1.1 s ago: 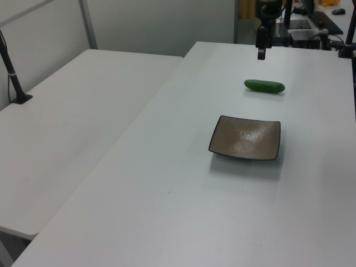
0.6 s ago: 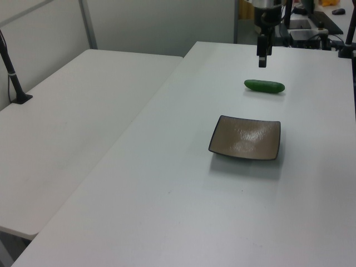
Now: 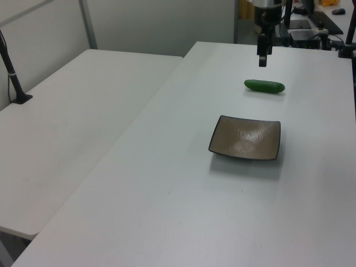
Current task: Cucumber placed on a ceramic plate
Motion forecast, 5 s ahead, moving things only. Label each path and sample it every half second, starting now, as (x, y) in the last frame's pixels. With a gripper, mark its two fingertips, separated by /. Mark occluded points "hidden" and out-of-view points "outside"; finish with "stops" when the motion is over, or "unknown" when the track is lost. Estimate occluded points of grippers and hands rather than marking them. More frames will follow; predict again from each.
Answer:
green cucumber: (264, 86) (264, 86) (264, 86) (264, 86) (264, 86) (264, 86) (264, 86) (265, 86) (265, 84) (263, 80) (254, 70)
gripper: (268, 55)/(263, 66) (269, 46)/(262, 57) (270, 43)/(263, 53) (273, 50)/(265, 61) (273, 55)/(264, 67) (275, 63)/(267, 76) (273, 70)/(266, 83) (273, 78)/(268, 91) (272, 82)/(269, 88) (270, 78)/(267, 84) (260, 69)/(257, 75)

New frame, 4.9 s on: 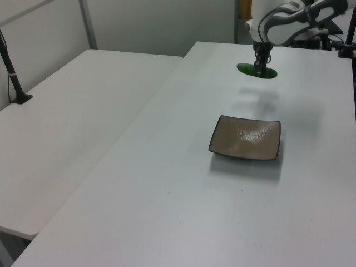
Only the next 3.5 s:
green cucumber: (257, 71) (245, 74) (240, 90) (241, 108) (241, 131) (245, 134) stops
gripper: (263, 69)/(260, 76) (250, 72)/(247, 77) (246, 90)/(243, 96) (248, 107)/(246, 113) (252, 113)/(247, 127) (253, 96)/(246, 111) (271, 54)/(263, 63) (273, 50)/(267, 60)

